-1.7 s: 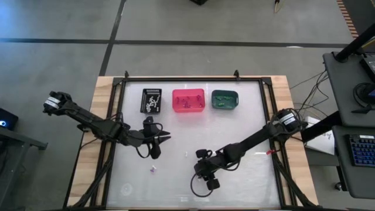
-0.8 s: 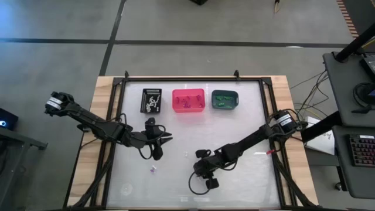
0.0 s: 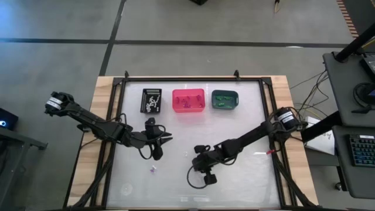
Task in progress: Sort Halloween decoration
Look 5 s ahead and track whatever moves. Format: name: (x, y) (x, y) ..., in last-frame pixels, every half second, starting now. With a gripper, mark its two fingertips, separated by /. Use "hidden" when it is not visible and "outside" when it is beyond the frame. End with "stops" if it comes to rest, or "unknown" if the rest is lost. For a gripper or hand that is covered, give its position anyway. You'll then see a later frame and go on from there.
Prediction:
robot's left gripper: (172, 135)/(172, 138) (171, 133)/(171, 135) (169, 131)/(169, 134) (169, 132)/(169, 134) (168, 129)/(169, 132) (166, 127)/(167, 130) stops
robot's right gripper: (195, 171)/(195, 171) (188, 141)/(188, 141) (190, 107)/(190, 107) (189, 114)/(189, 114) (194, 119)/(194, 119) (190, 116)/(190, 116) (189, 115)/(189, 115) stops

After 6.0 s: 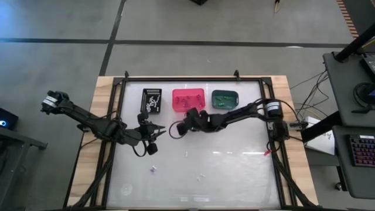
robot's left gripper: (165, 128)/(166, 130) (175, 135)/(176, 137) (185, 124)/(186, 127) (184, 117)/(187, 121) (185, 115)/(188, 118) (184, 113)/(187, 116) (184, 113)/(187, 116) (185, 113)/(187, 116) (186, 114)/(186, 115) (187, 117)/(187, 117) (187, 112)/(187, 112)
robot's right gripper: (184, 119)/(184, 119) (200, 117)/(200, 117) (211, 115)/(211, 115) stops

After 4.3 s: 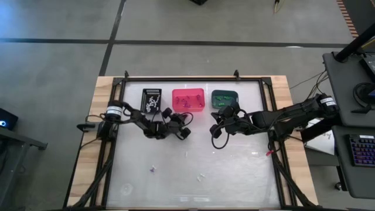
purple spider decoration: (186, 115) (184, 110) (182, 106) (181, 103) (180, 101) stops
robot's left gripper: (187, 115)/(187, 115) (189, 117)/(189, 117) (180, 100)/(180, 100) (180, 99)/(180, 99) (179, 99)/(180, 99) (181, 101)/(182, 104) (184, 127)/(185, 130) (185, 149)/(185, 153) (187, 149)/(186, 159) (188, 150)/(188, 157) (187, 151)/(187, 156)

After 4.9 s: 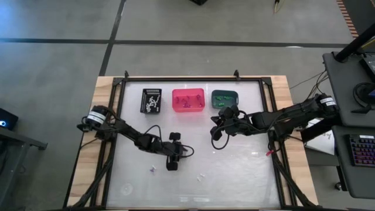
small white bone: (186, 154) (186, 152) hidden hidden hidden hidden hidden hidden (152, 101) stops
robot's left gripper: (187, 151)/(187, 156) (187, 151)/(187, 155) (178, 133)/(178, 137) (154, 98)/(156, 100) (149, 97)/(151, 99) (148, 93)/(151, 96) (150, 95)/(154, 99) (163, 108)/(166, 113) (167, 124)/(169, 131) stops
robot's right gripper: (211, 119)/(211, 118) (211, 119)/(211, 118) (211, 118)/(211, 118) (211, 119)/(211, 118) (211, 119)/(211, 119) (211, 120)/(211, 120) (211, 121)/(211, 121) (206, 133)/(206, 133) (202, 149)/(202, 149) (203, 163)/(203, 163) (202, 175)/(202, 175)

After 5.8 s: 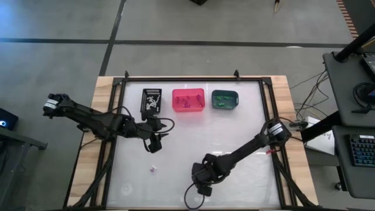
robot's left gripper: (166, 127)/(168, 133) (166, 127)/(168, 133) (166, 126)/(168, 133) (169, 127)/(170, 134) (166, 130)/(168, 138) (152, 124)/(154, 131) (149, 120)/(151, 127) (149, 118)/(151, 126) (150, 126)/(152, 134) (154, 147)/(154, 154) (152, 162)/(151, 169)
robot's right gripper: (202, 179)/(203, 175) (202, 177)/(202, 175) (201, 174)/(201, 173) (198, 167)/(198, 167) (170, 134)/(170, 134) (159, 110)/(159, 110) (154, 106)/(155, 106) (154, 107)/(155, 104) (157, 124)/(157, 121) (178, 147)/(178, 144) (191, 159)/(190, 156)

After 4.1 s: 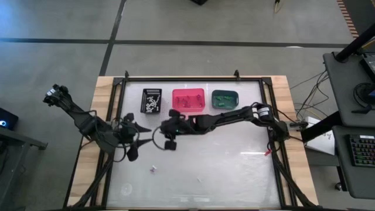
robot's left gripper: (151, 130)/(153, 138) (154, 151)/(153, 158) (151, 165)/(149, 172) (151, 171)/(150, 178) (152, 170)/(151, 175) (151, 170)/(151, 173) (151, 172)/(151, 172) (154, 174)/(154, 174) (165, 149)/(165, 149) (172, 111)/(172, 111) (178, 99)/(178, 99)
robot's right gripper: (160, 130)/(160, 127) (181, 150)/(181, 147) (194, 159)/(193, 156) (199, 156)/(199, 153) stops

